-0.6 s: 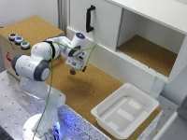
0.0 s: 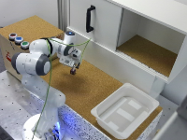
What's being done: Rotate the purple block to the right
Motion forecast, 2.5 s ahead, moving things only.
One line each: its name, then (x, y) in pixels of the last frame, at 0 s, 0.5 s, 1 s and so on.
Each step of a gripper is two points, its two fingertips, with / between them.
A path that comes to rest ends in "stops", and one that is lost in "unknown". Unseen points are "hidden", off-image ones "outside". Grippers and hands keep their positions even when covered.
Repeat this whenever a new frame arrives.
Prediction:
robot gripper: (65, 66)/(73, 69) (67, 68)/(75, 72) (69, 70)/(77, 74) (70, 71)/(75, 73) (71, 68)/(75, 70) (73, 68)/(76, 70)

